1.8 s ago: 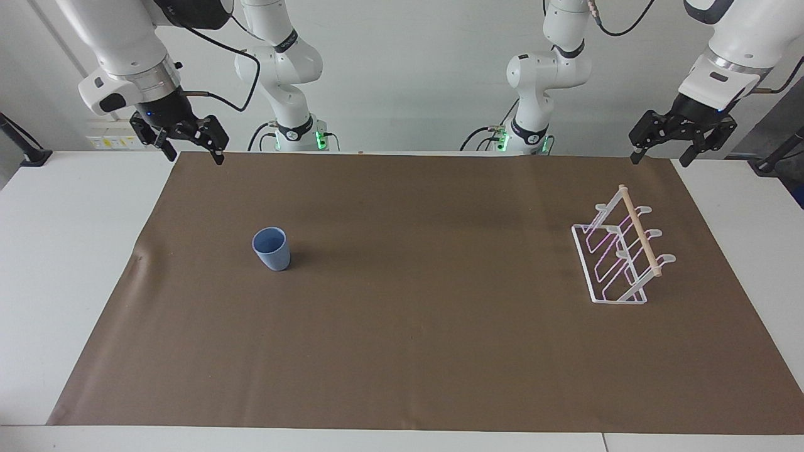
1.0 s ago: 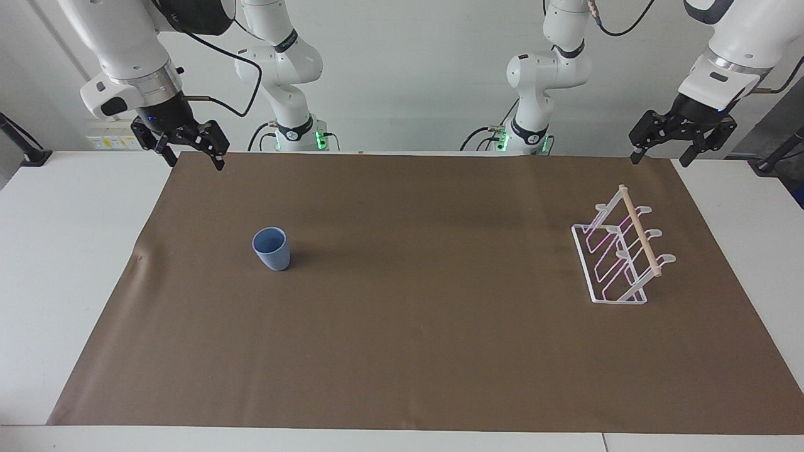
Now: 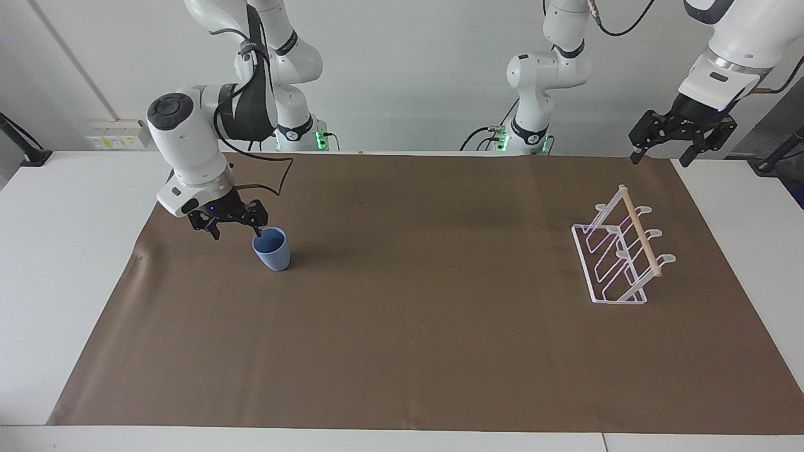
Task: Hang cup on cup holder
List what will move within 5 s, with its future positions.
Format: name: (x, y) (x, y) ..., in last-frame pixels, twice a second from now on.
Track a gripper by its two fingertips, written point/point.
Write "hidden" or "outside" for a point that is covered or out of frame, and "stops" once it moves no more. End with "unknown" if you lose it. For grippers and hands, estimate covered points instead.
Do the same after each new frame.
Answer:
blue cup: (271, 249) (271, 249) (271, 249) (271, 249) (275, 244) (307, 229) (349, 210) (398, 184) (430, 157) (439, 146) (438, 146)
robot's left gripper: (638, 160)/(684, 163) (638, 160)/(684, 163) (638, 160)/(684, 163) (638, 160)/(684, 163) (628, 160)/(674, 163) (614, 158)/(660, 161) (581, 151)/(613, 146) (526, 148)/(541, 131) (487, 164)/(487, 134) (465, 162)/(460, 131) (451, 165)/(445, 133)
robot's right gripper: (219, 236)/(258, 233) (228, 249)/(265, 245) (237, 250)/(272, 245) (249, 251)/(265, 249) (258, 246)/(260, 246) (284, 230)/(286, 230) (334, 216)/(335, 215) (381, 195)/(382, 194) (414, 170)/(414, 169) (426, 158)/(427, 157) (425, 159)/(425, 158)

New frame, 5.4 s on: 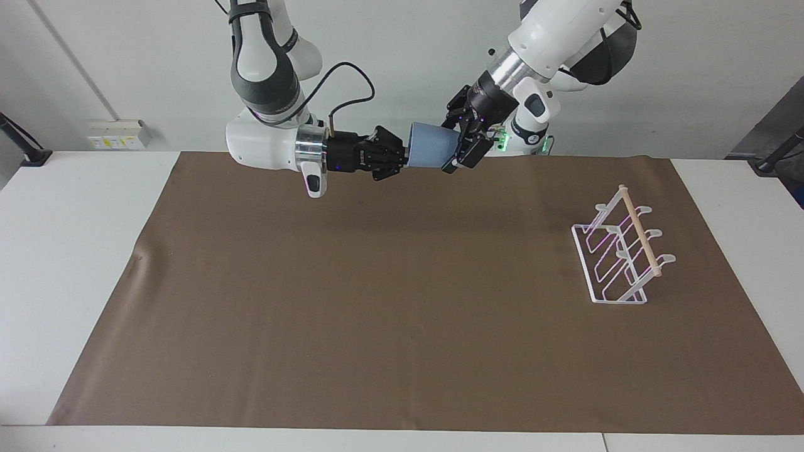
blue cup: (437, 146) (435, 146) (435, 146) (446, 155) (479, 175) (520, 196) (557, 201) (573, 204) (612, 215) (636, 233) (638, 238)
robot's left gripper: (448, 169)/(441, 137) (442, 165)/(437, 139) (442, 165)/(437, 139) (449, 170)/(444, 145) (482, 191)/(479, 169) (529, 210)/(527, 191) (567, 215)/(560, 194) (581, 217)/(576, 196) (628, 227)/(621, 205) (652, 248)/(646, 224) (652, 251)/(647, 228)
robot's right gripper: (424, 159)/(425, 158) (423, 159)/(423, 158) (422, 164)/(424, 154) (401, 178)/(408, 148) (350, 200)/(375, 178) (284, 217)/(322, 205) (202, 190)/(246, 188) (182, 172)/(224, 177) (164, 171)/(206, 175) (177, 170)/(220, 173) (178, 168)/(223, 171)

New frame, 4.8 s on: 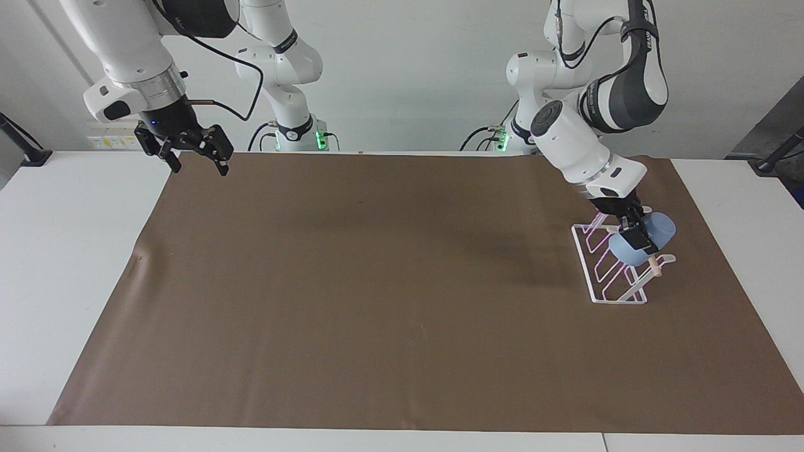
blue cup: (642, 239) (633, 237) (630, 238) (611, 261) (605, 269) stops
robot's left gripper: (656, 251)/(650, 227) (646, 249)/(642, 227) (641, 251)/(638, 228) (641, 251)/(638, 224) (647, 248)/(643, 222) (660, 215)/(662, 186) (643, 175)/(669, 151) (604, 161)/(643, 149) (600, 147)/(644, 146) (606, 135)/(652, 138) (603, 137)/(648, 142)

